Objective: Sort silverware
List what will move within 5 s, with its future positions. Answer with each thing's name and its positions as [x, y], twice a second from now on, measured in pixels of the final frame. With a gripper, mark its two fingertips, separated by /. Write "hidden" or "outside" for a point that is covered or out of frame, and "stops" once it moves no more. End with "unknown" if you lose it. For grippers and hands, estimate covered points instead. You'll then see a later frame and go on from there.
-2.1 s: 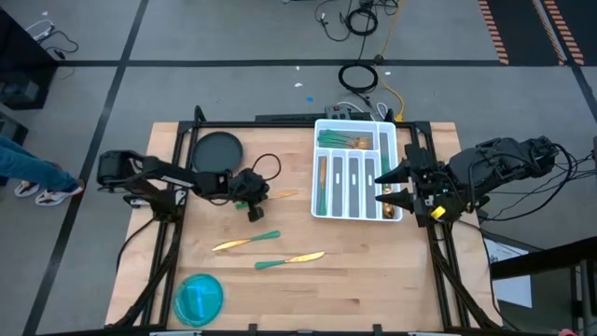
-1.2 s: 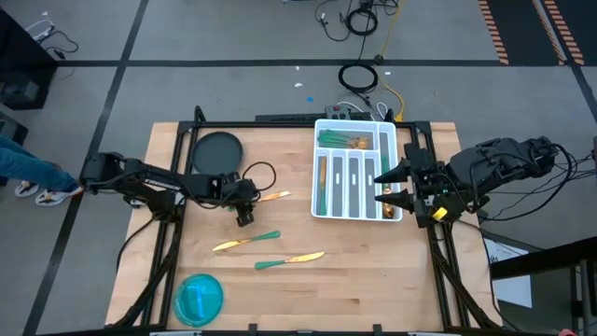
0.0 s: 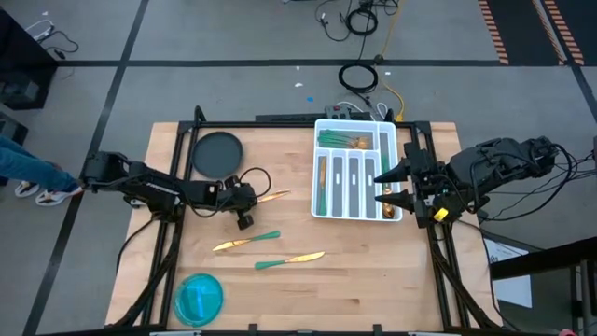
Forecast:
gold knife with green handle: [259, 200] [259, 186] [259, 185] [259, 186] [259, 185] [260, 186] [257, 180] stops
robot's left gripper: [251, 205]/[251, 206] [253, 202]/[253, 202] [251, 177]/[253, 181] [243, 176]/[251, 188] [248, 177]/[256, 189] [253, 190]/[253, 191] [252, 188]/[252, 188] [244, 184]/[244, 185] [241, 174]/[247, 182] [241, 176]/[248, 185] [242, 185]/[243, 187]
robot's right gripper: [375, 197]/[374, 181] [375, 197]/[374, 181] [366, 185]/[370, 170] [357, 189]/[362, 173] stops

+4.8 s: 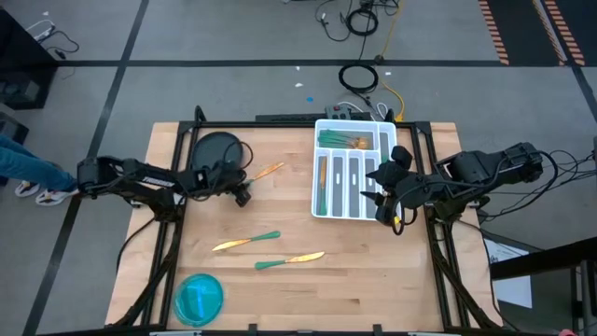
robot's left gripper: [239, 182]/[246, 189] [243, 186]/[244, 187] [249, 186]/[250, 187] [258, 181]/[258, 181] [238, 163]/[239, 163] [228, 169]/[229, 169] [220, 176]/[221, 177] stops
robot's right gripper: [360, 191]/[365, 176] [359, 193]/[364, 178] [359, 193]/[364, 178] [357, 184]/[362, 168] [292, 151]/[295, 138] [277, 170]/[275, 158] [258, 193]/[250, 183] [245, 182]/[246, 172] [251, 175]/[251, 174] [252, 178]/[252, 178] [259, 189]/[259, 189]

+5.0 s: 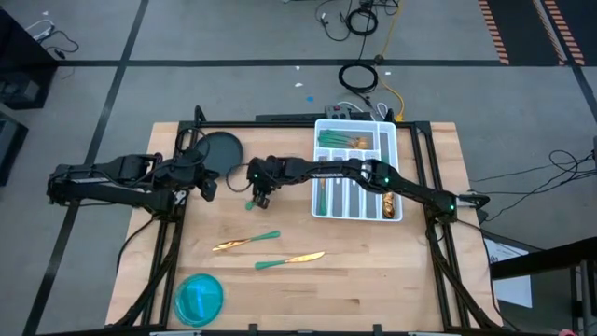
gold knife with green handle: [263, 184] [282, 222] [285, 227] [288, 231] [288, 231] [288, 230] [288, 228] [288, 225] [289, 216] [291, 202] [313, 189]
robot's right gripper: [259, 189]/[259, 189] [274, 218]/[274, 218] [289, 221]/[288, 220] [299, 248]/[289, 236] [274, 235]/[272, 220] [283, 231]/[283, 218] [286, 225]/[287, 222] [283, 223]/[283, 223] [277, 220]/[277, 220] [284, 199]/[284, 199] [306, 179]/[306, 179]

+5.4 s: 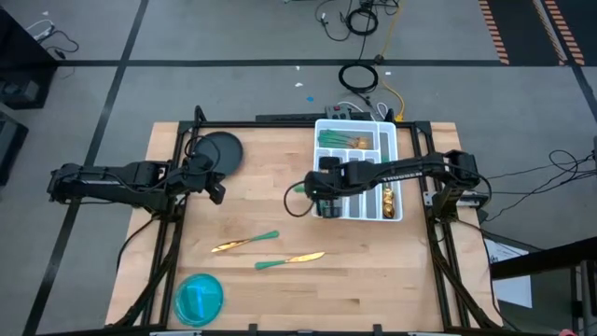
gold knife with green handle: [328, 184] [337, 169] [340, 169] [335, 172] [330, 175] [325, 177] [324, 179] [323, 181] stops
robot's left gripper: [224, 175]/[225, 176] [223, 173]/[225, 174] [222, 168]/[223, 169] [218, 161]/[220, 161] stops
robot's right gripper: [319, 188]/[319, 188] [332, 177]/[332, 176] [339, 175]/[339, 175] [339, 180]/[339, 180] [330, 182]/[330, 182] [322, 185]/[322, 185] [322, 184]/[322, 184] [321, 189]/[321, 189] [322, 189]/[322, 189] [320, 188]/[320, 188] [319, 177]/[317, 176]

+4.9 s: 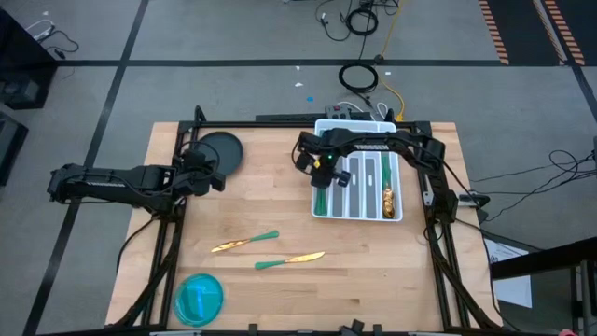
gold knife with green handle: [290, 260] [290, 260] [290, 260] [290, 260] [290, 260] [290, 259] [290, 257] [300, 248] [322, 216] [338, 184] [341, 165]
robot's left gripper: [215, 160]/[216, 161] [220, 166]/[222, 167] [235, 166]/[236, 168] [236, 177]/[237, 179] stops
robot's right gripper: [317, 183]/[316, 182] [311, 160]/[310, 156] [285, 210]/[284, 196] [272, 241]/[272, 226] [280, 273]/[278, 258] [281, 270]/[280, 258] [284, 260]/[284, 260] [283, 256]/[283, 256] [305, 232]/[305, 232] [330, 193]/[330, 193] [339, 174]/[339, 174]

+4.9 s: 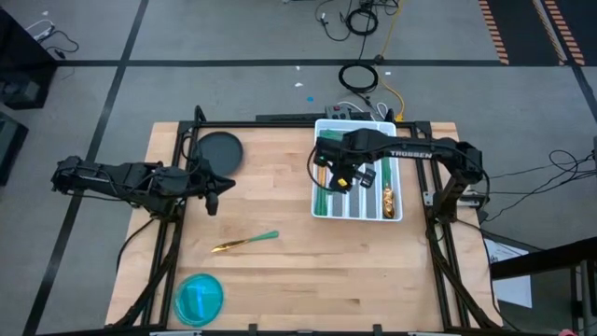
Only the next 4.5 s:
gold knife with green handle: [341, 164] [339, 168] [331, 170] [328, 172] [326, 172] [324, 177] [323, 181] stops
robot's left gripper: [235, 182]/[236, 183] [235, 180]/[236, 182] [234, 179]/[235, 181] [233, 176]/[234, 178] [232, 174]/[233, 175] [230, 171]/[231, 172] [228, 168]/[229, 169] stops
robot's right gripper: [338, 175]/[338, 175] [338, 178]/[338, 178] [328, 185]/[328, 185] [321, 189]/[321, 189] [323, 187]/[323, 186] [321, 190]/[321, 190] [323, 192]/[323, 192] [323, 196]/[323, 196] [319, 194]/[319, 194] [320, 189]/[315, 187]

